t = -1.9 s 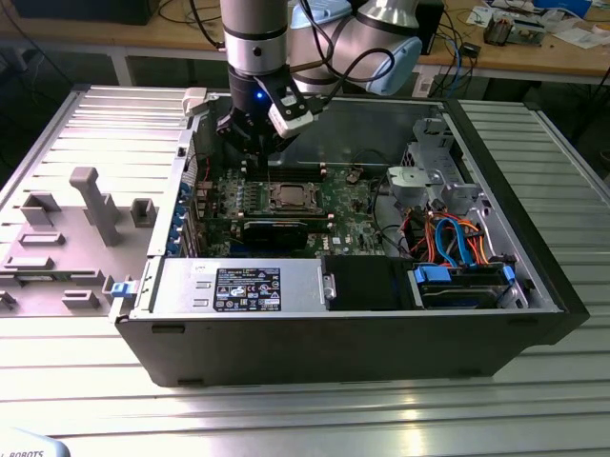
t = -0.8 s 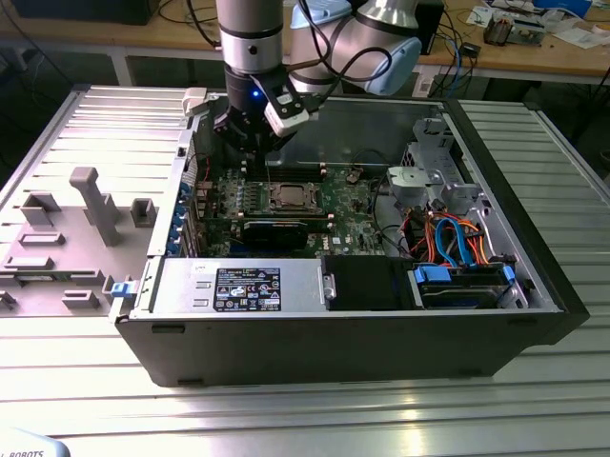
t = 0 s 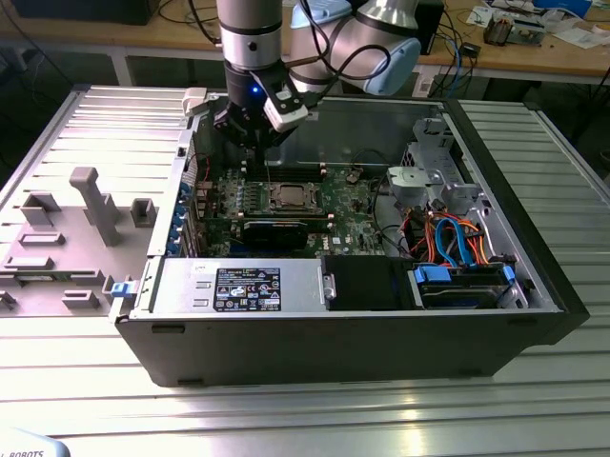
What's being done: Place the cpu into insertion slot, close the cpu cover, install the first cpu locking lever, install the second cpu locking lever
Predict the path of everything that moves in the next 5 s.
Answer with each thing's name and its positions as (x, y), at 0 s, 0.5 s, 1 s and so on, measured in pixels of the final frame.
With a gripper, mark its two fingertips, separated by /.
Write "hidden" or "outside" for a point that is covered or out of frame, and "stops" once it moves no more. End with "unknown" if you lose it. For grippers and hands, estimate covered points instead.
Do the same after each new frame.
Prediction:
thin metal cpu locking lever: (267, 166) (267, 166) (268, 165) (272, 166) (283, 170) stops
gripper: (260, 164)/(260, 164) (260, 161)/(260, 161) (261, 159)/(261, 159) (269, 159)/(269, 159) stops

